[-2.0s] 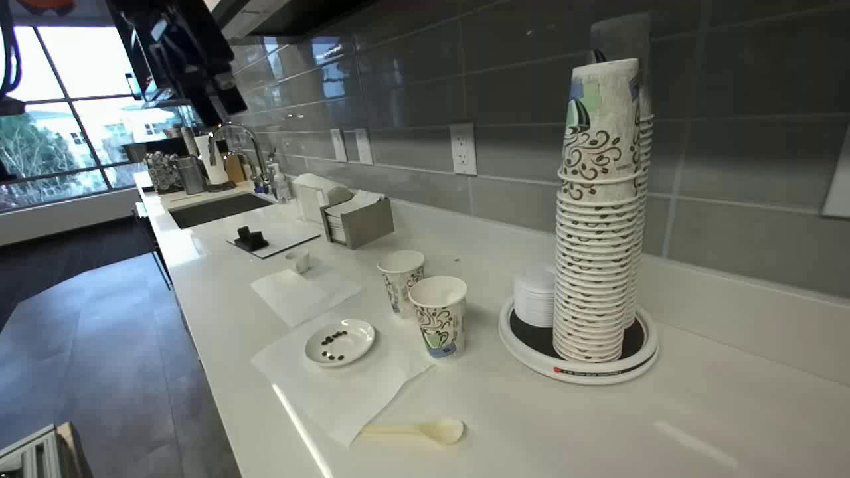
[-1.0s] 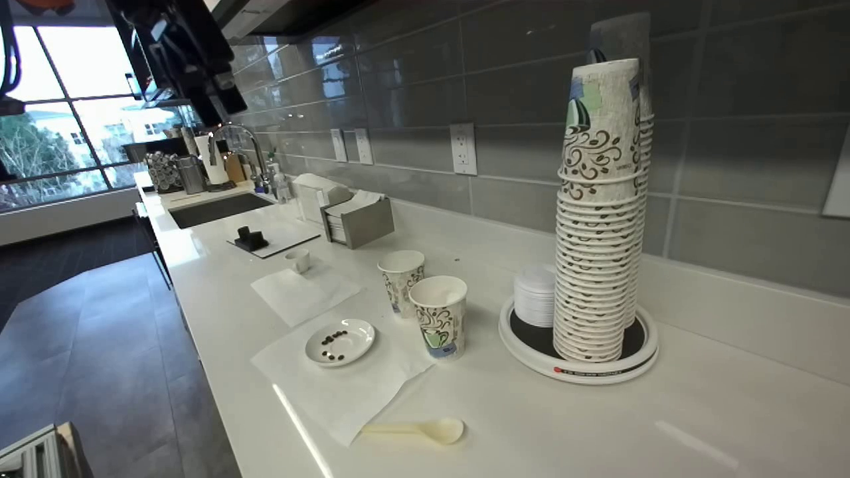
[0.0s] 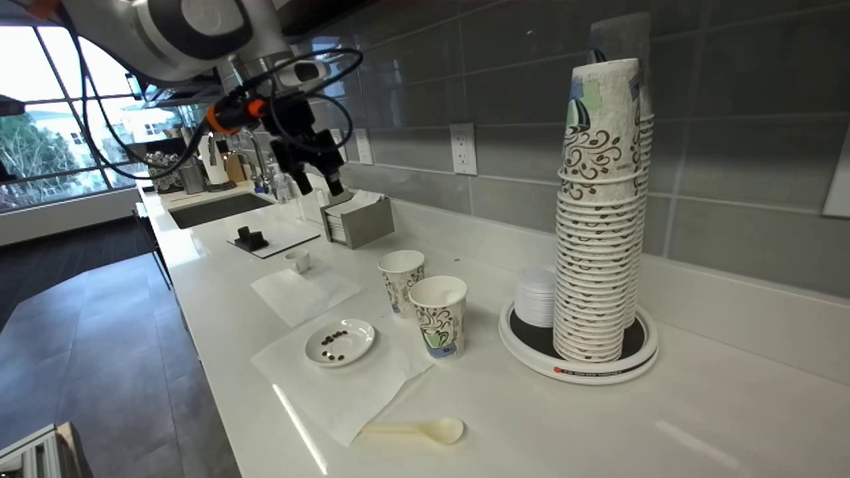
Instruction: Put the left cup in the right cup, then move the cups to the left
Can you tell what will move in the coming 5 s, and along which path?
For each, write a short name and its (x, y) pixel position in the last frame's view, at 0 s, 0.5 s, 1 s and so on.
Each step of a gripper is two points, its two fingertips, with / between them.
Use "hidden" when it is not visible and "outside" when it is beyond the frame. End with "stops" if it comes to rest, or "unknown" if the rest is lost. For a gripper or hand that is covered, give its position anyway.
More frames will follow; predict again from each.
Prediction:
patterned paper cup: (404, 283) (404, 283) (404, 283) (404, 283) (405, 285) (408, 267) (411, 242) (406, 229) (410, 234) (424, 241) (434, 252)
gripper: (339, 194)/(312, 194) (373, 228)/(349, 221) (386, 246)/(365, 235) (397, 260)/(382, 249) (397, 259)/(392, 255) (396, 245)/(395, 244) (404, 211)/(404, 210) (397, 192)/(397, 192) (405, 196)/(404, 196) (419, 203)/(419, 203) (432, 213)/(432, 212)

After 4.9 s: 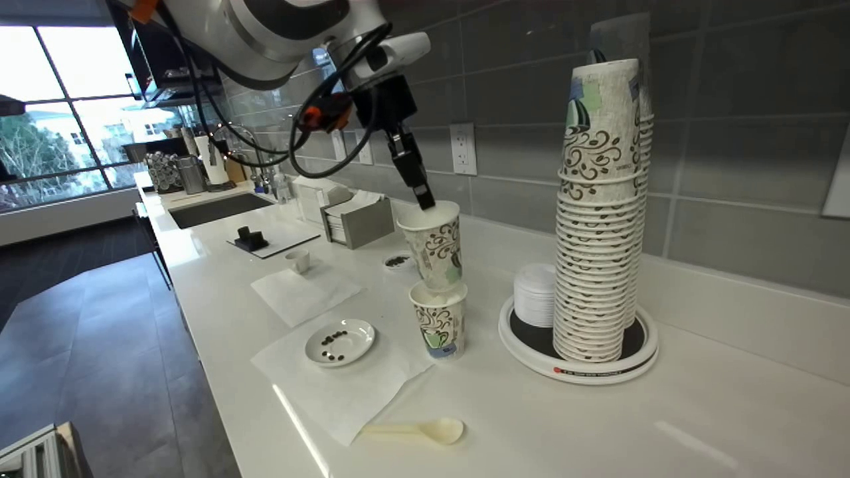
patterned paper cup: (434, 246) (434, 269) (429, 293) (429, 298) (429, 302) (429, 306) (428, 307) (427, 308) (427, 308) (428, 308) (433, 304)
gripper: (431, 207)/(431, 206) (432, 232)/(433, 231) (428, 256)/(429, 255) (428, 267)/(428, 266) (431, 267)/(431, 266) (436, 273)/(436, 271) (432, 276)/(432, 275) (431, 277)/(431, 275) (431, 277)/(431, 275) (432, 275)/(432, 274) (443, 273)/(444, 272)

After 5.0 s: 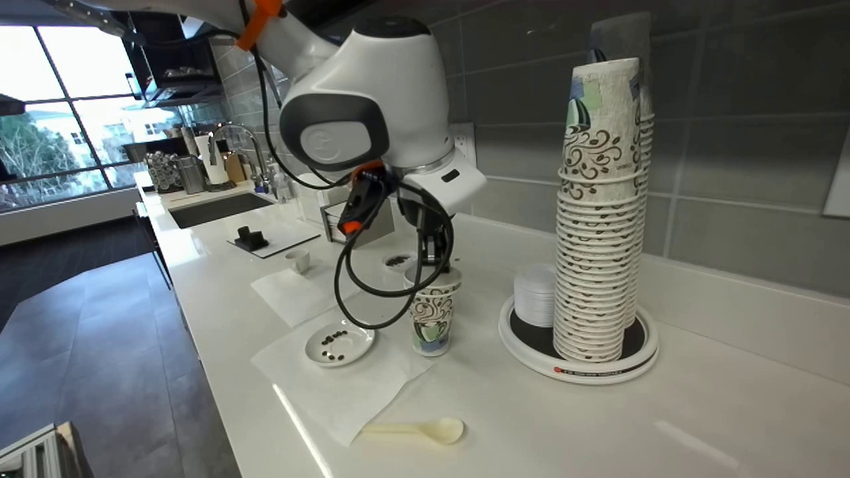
patterned paper cup: (433, 304) (438, 306) (436, 311) (440, 310) (444, 310) (431, 297) (406, 277) (381, 256) (356, 250) (327, 256) (317, 261)
patterned paper cup: (432, 313) (437, 315) (436, 317) (439, 317) (443, 316) (431, 304) (408, 284) (385, 264) (360, 257) (332, 262) (323, 266)
gripper: (443, 273)/(444, 272) (448, 279)/(448, 273) (447, 319)/(449, 291) (454, 316)/(455, 302) (455, 305)/(455, 304) (425, 293)/(424, 292) (380, 247)/(379, 246) (373, 246)/(372, 245) (355, 246)/(354, 245) (322, 251)/(321, 251) (319, 267)/(318, 267)

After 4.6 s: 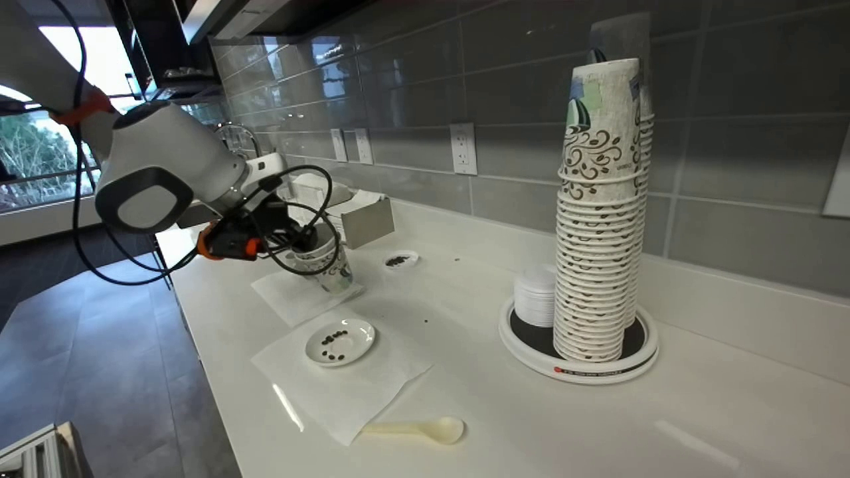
patterned paper cup: (321, 258) (316, 261) (311, 265) (313, 267) (315, 264) (316, 258) (317, 251) (311, 236) (321, 212) (333, 220) (340, 230)
patterned paper cup: (327, 263) (322, 267) (317, 272) (318, 273) (320, 270) (321, 263) (323, 256) (317, 241) (325, 218) (336, 225) (343, 235)
gripper: (319, 257)/(318, 257) (317, 269)/(316, 269) (307, 271)/(306, 271) (309, 271)/(308, 272) (310, 268)/(309, 268) (313, 260)/(312, 261) (313, 257)/(312, 257) (306, 239)/(305, 240) (316, 216)/(316, 217) (329, 225)/(328, 225) (335, 233)/(334, 233)

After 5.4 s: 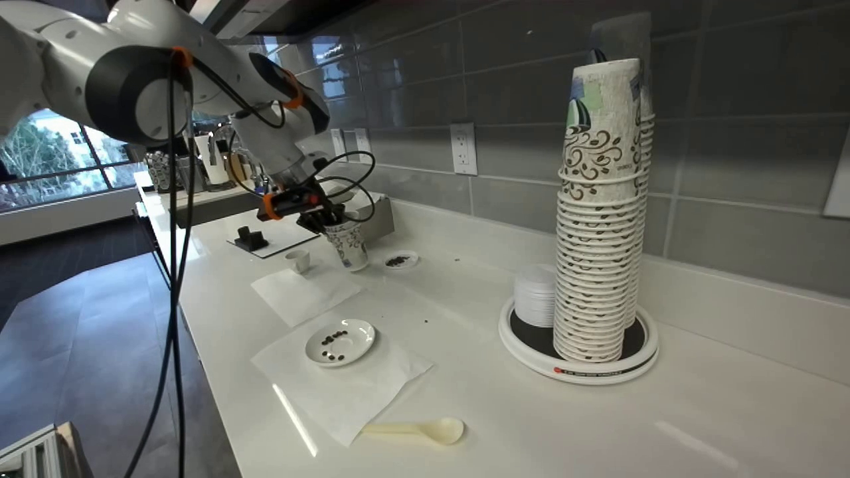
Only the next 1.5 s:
gripper: (341, 242)/(338, 243) (348, 234)/(329, 238) (338, 214)/(310, 218) (345, 216)/(315, 216)

